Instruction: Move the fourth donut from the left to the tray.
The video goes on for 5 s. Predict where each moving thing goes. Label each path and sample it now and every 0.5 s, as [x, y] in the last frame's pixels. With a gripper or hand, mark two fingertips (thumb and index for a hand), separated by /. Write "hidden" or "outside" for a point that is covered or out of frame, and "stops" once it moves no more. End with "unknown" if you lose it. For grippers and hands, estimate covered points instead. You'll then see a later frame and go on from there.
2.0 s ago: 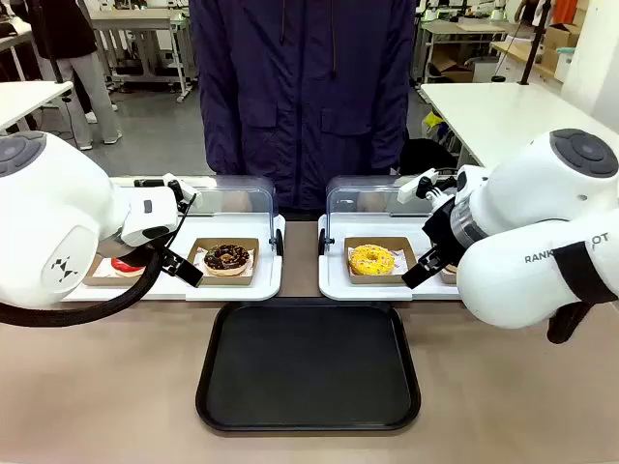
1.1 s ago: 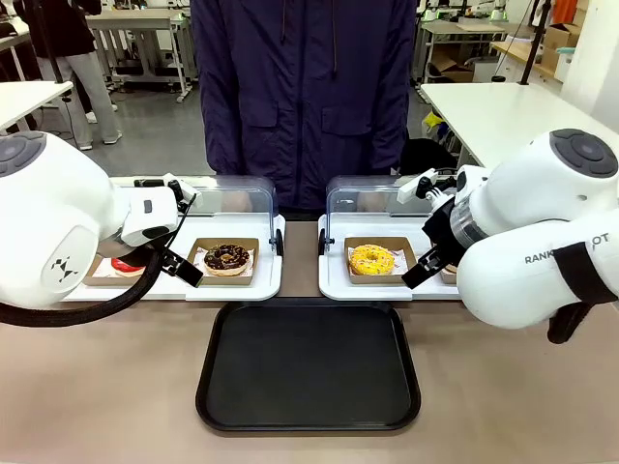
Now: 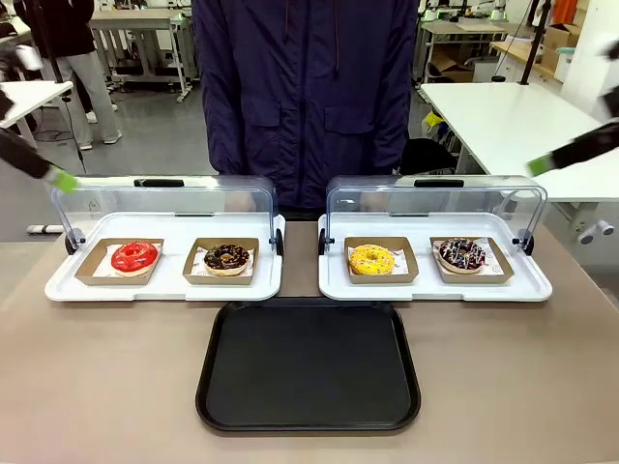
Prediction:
robot's left gripper: [71, 193]/[60, 178] outside outside outside outside stops
robot's right gripper: [568, 159]/[541, 169] outside outside outside stops

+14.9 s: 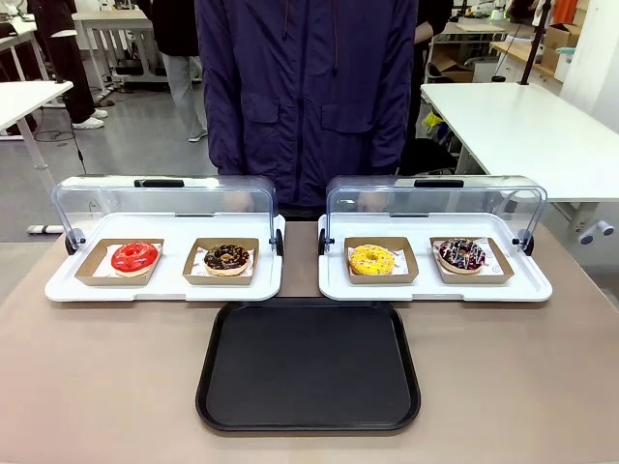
hand on the left: [251, 207]/[242, 215] [253, 207]/[243, 215] [254, 207]/[244, 215] [254, 207]/[244, 215] [253, 207]/[243, 215] [249, 207]/[239, 215] [236, 207]/[227, 215] [226, 207]/[216, 215] [239, 207]/[230, 215] [253, 207]/[243, 215] [256, 207]/[247, 215]
hand on the right: [358, 206]/[367, 215] [359, 206]/[368, 215] [362, 206]/[370, 214] [400, 183]/[406, 197] [470, 141]/[474, 165] [481, 153]/[486, 177] [486, 161]/[493, 184] [483, 162]/[492, 184] stops
robot's right gripper: outside outside outside outside outside outside outside outside outside [611, 156]/[605, 182] [536, 203]/[541, 241]

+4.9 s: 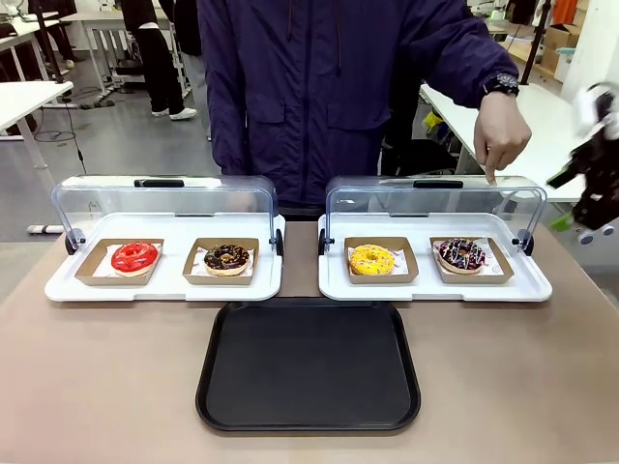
hand on the right: [481, 163]/[490, 183] [482, 163]/[490, 183] [483, 163]/[490, 183] [483, 164]/[491, 183] [482, 164]/[491, 183] [482, 164]/[491, 183] [481, 164]/[491, 183] [481, 164]/[490, 183] [481, 164]/[491, 183] [448, 171]/[456, 189] [391, 183]/[397, 200]
robot's right gripper: [549, 189]/[550, 226] [510, 242]/[524, 280] [506, 246]/[521, 284] [507, 244]/[520, 283] [503, 243]/[512, 282] [492, 244]/[500, 282] [492, 248]/[501, 284] [491, 259]/[498, 283] [491, 269]/[495, 279] [494, 274]/[495, 278] [493, 276]/[494, 276]

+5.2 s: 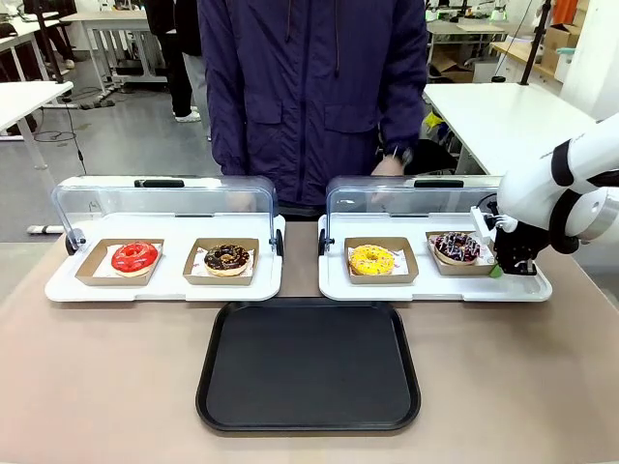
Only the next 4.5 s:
chocolate donut with white drizzle and pink sprinkles in a cardboard box: [464, 253] [473, 239] [471, 240] [425, 243] [380, 257] [356, 274] [341, 280] [311, 308] [300, 333] [295, 339]
hand on the right: [368, 188]/[373, 204] [363, 204]/[370, 214] stops
robot's right gripper: [494, 275]/[494, 276] [504, 263]/[505, 263] [504, 267]/[504, 268] [463, 268]/[463, 269] [407, 291]/[407, 291] [391, 306]/[391, 307] [376, 309]/[376, 310] [348, 343]/[348, 344] [337, 365]/[337, 366] [330, 377]/[330, 378]

